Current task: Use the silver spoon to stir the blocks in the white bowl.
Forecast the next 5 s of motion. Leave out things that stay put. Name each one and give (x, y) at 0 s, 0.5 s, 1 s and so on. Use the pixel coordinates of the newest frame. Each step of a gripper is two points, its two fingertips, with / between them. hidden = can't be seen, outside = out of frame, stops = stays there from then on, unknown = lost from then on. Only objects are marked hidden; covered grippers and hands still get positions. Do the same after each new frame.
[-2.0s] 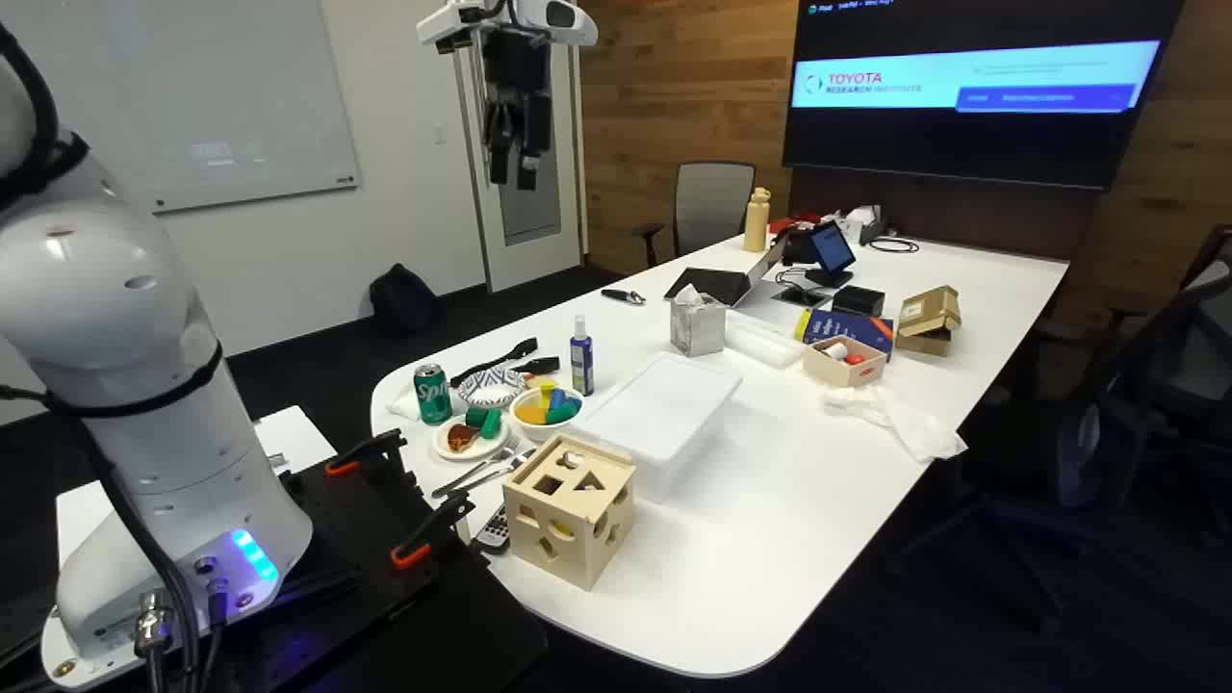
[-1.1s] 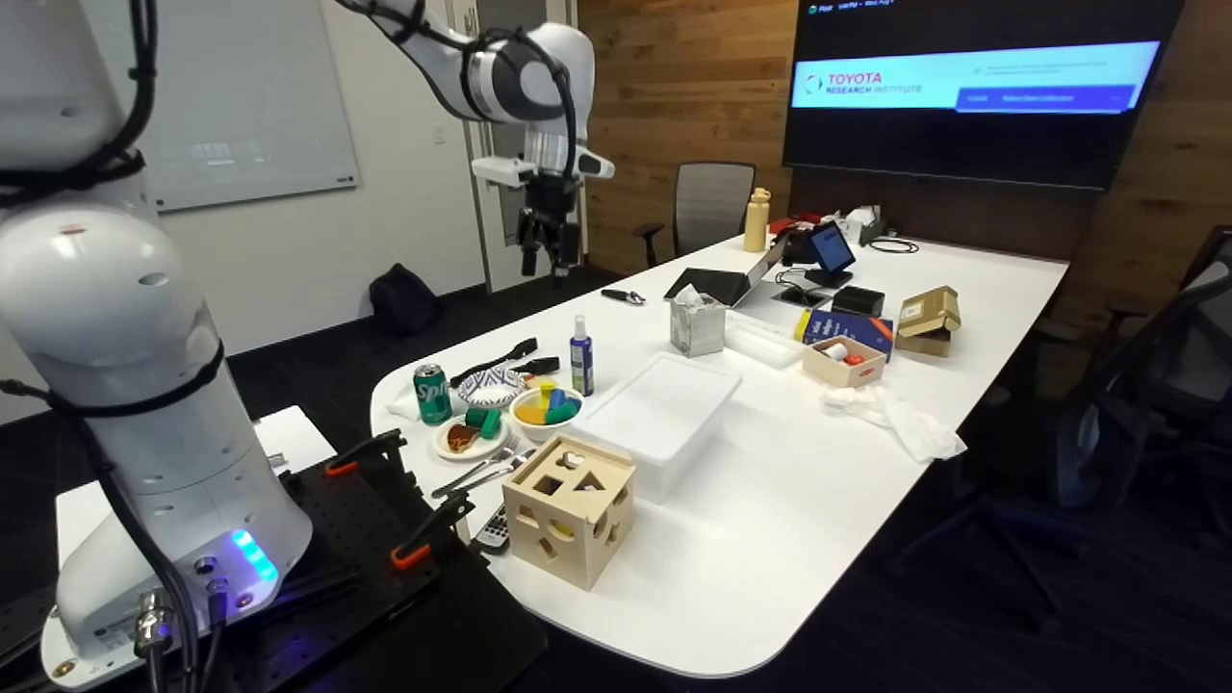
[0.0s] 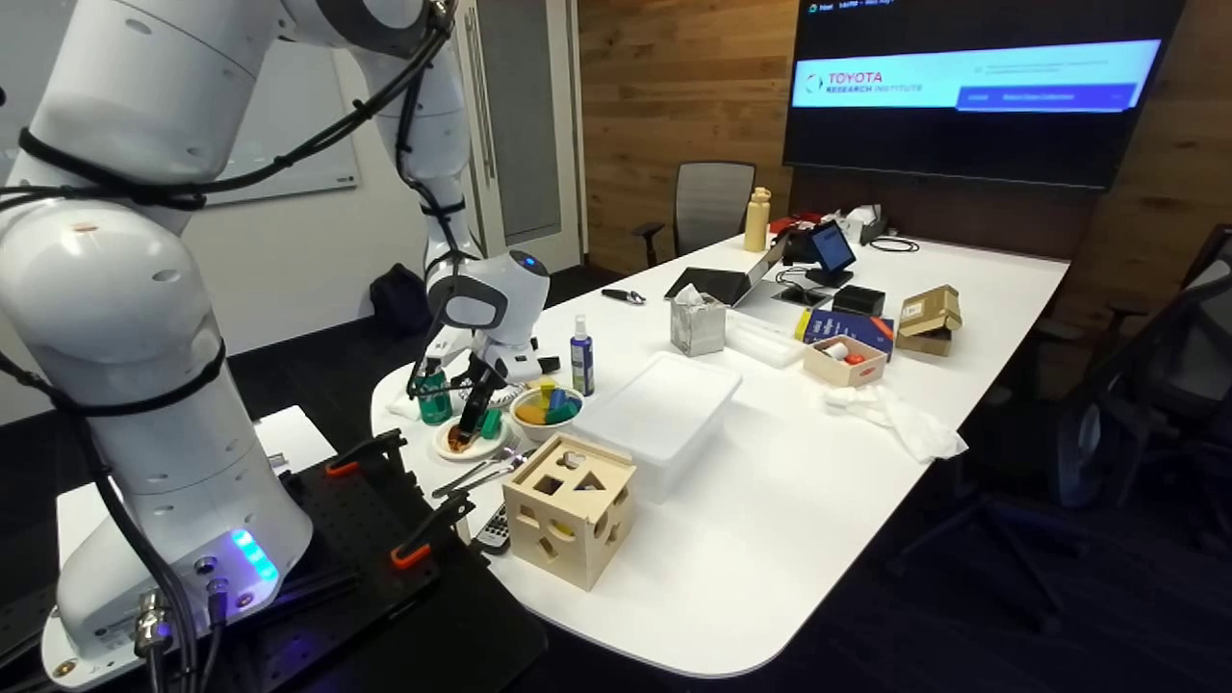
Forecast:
gripper: (465, 441)/(478, 413) (483, 463)/(491, 437) (503, 471)/(501, 445) (491, 490)/(489, 463) (498, 489)/(496, 461) (502, 484)/(496, 454) (496, 490)/(491, 457) (496, 497)/(495, 465) (500, 492)/(499, 463) (498, 488)/(498, 470) (500, 477)/(500, 475)

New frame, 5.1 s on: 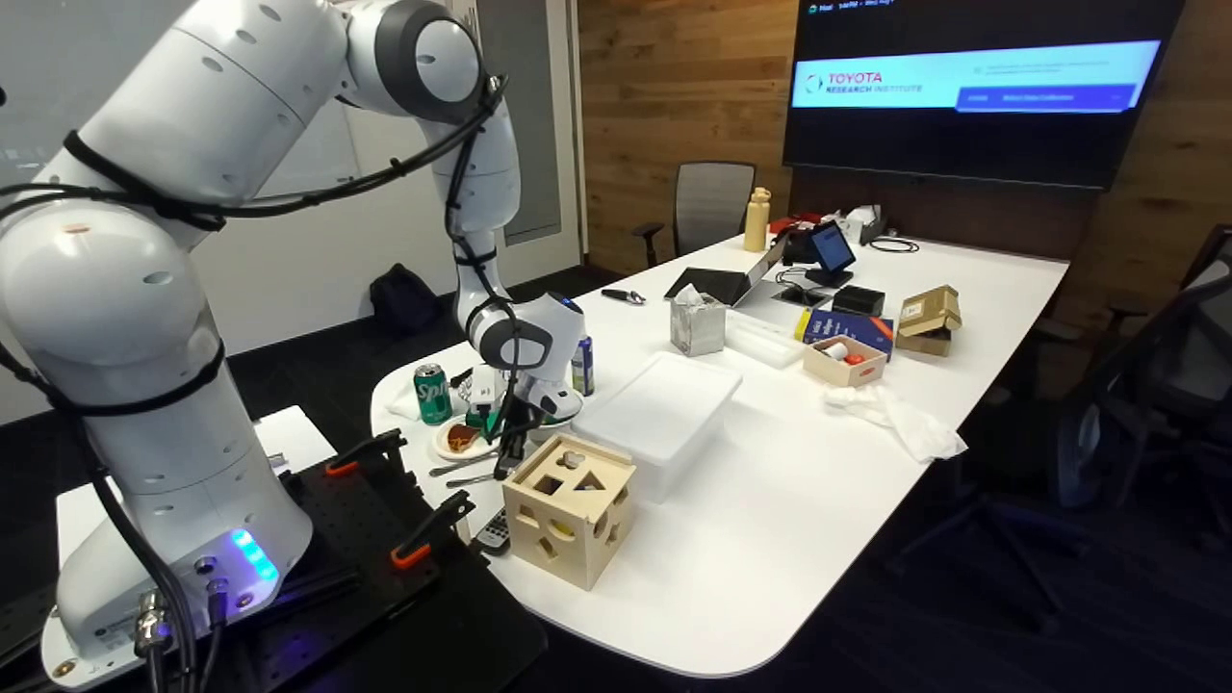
silver spoon: (493, 475) (496, 472) (506, 437) (526, 394) (517, 384) (505, 377) (494, 371) (487, 363) (486, 360) (490, 381) (492, 395)
gripper: (500, 477)/(500, 475) (506, 474)/(505, 471) (519, 435)/(518, 433) (541, 390)/(539, 387) (509, 384)/(507, 381) (498, 366)/(496, 363) (498, 374)/(496, 371) (486, 365)/(485, 362) (490, 363)/(489, 361) (489, 391)/(488, 389) (493, 401)/(492, 399)

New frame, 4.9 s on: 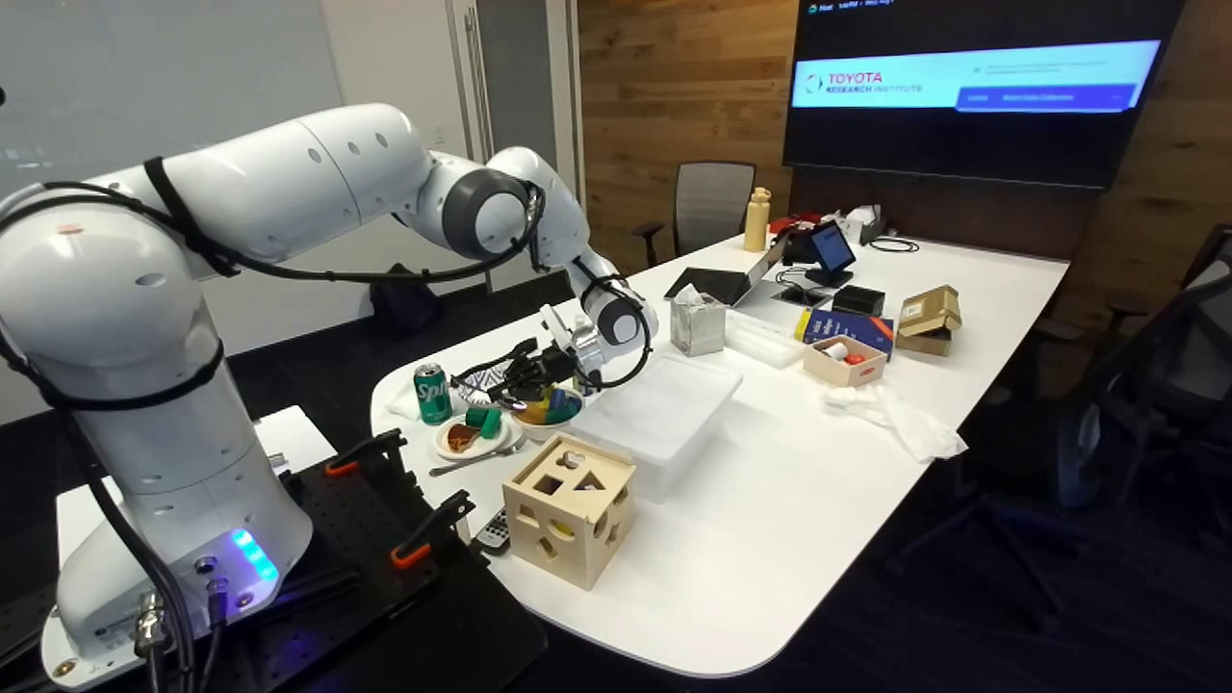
silver spoon: (489, 395) (499, 397) (506, 397) (512, 395) (517, 392) (513, 388) (502, 386) (494, 393) (491, 398) (494, 398) (502, 401)
gripper: (491, 399)/(490, 397) (502, 402)/(502, 400) (517, 404)/(517, 402) (532, 405)/(531, 403) (533, 398)/(532, 397) (518, 392)/(517, 390) (505, 388)/(504, 386) (497, 395)/(496, 393) (494, 398)/(493, 395) (503, 398)/(503, 396) (509, 405)/(509, 403)

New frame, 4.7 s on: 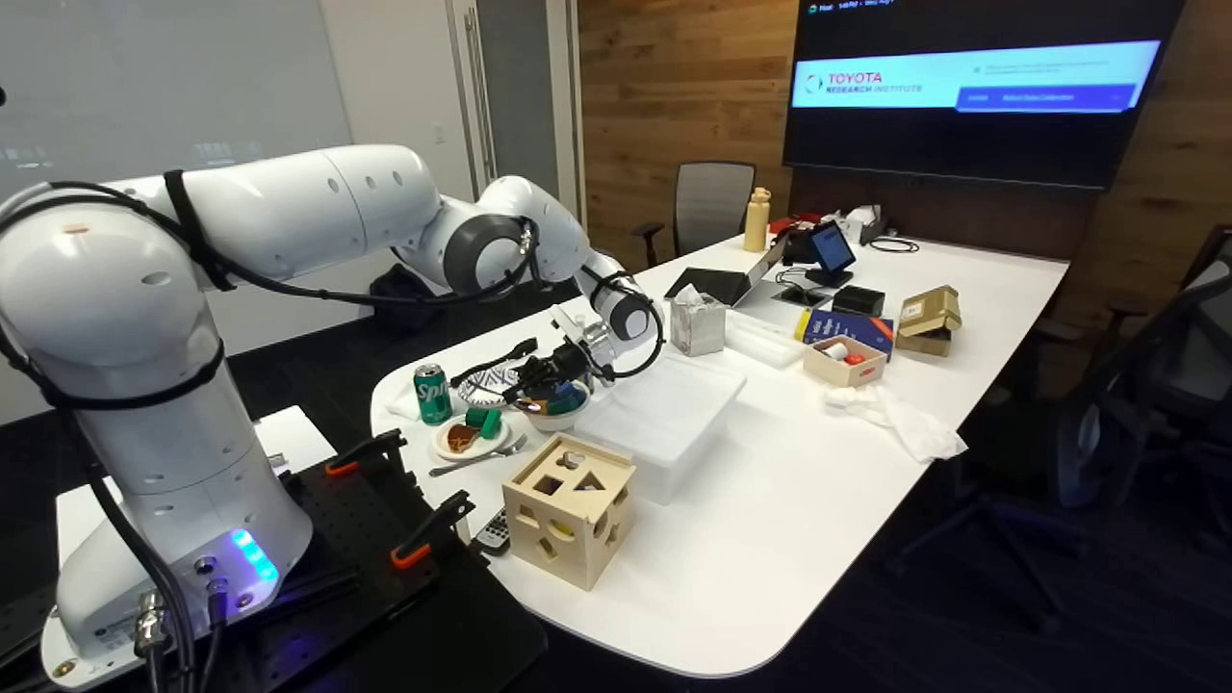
silver spoon: (497, 398) (507, 402) (520, 403) (536, 400) (549, 392) (552, 384) (543, 376) (533, 367) (517, 366) (512, 377) (516, 427)
white bowl: (554, 406) (556, 406) (561, 403) (569, 396) (578, 383) stops
yellow block: (541, 404) (542, 404) hidden hidden hidden hidden hidden (570, 381) (570, 381) (570, 381) hidden
green block: (568, 400) (568, 400) (571, 398) (578, 392) (580, 383) (584, 379) (588, 378) (593, 377) (593, 377) (593, 377) hidden
gripper: (506, 401)/(505, 399) (514, 407)/(513, 405) (527, 407)/(526, 405) (540, 401)/(539, 400) (549, 393)/(548, 392) (553, 387)/(552, 386) (546, 379)/(545, 377) (533, 371)/(532, 368) (510, 359)/(509, 357) (507, 381)/(505, 379) (521, 432)/(520, 430)

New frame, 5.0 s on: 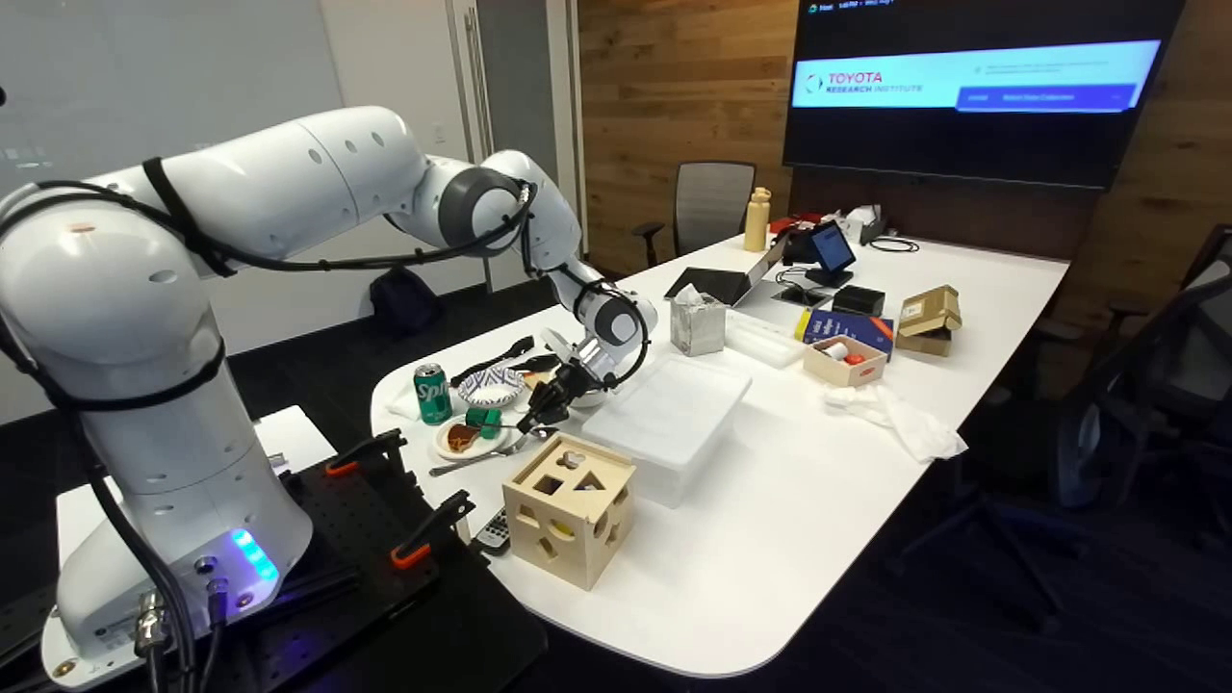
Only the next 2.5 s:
silver spoon: (516, 427) (499, 440) (483, 452) (474, 462) (480, 470) (485, 475)
gripper: (521, 432)/(520, 430) (524, 442)/(523, 440) (502, 445)/(502, 443) (492, 452)/(492, 450) (494, 464)/(494, 460) (494, 460)/(494, 443)

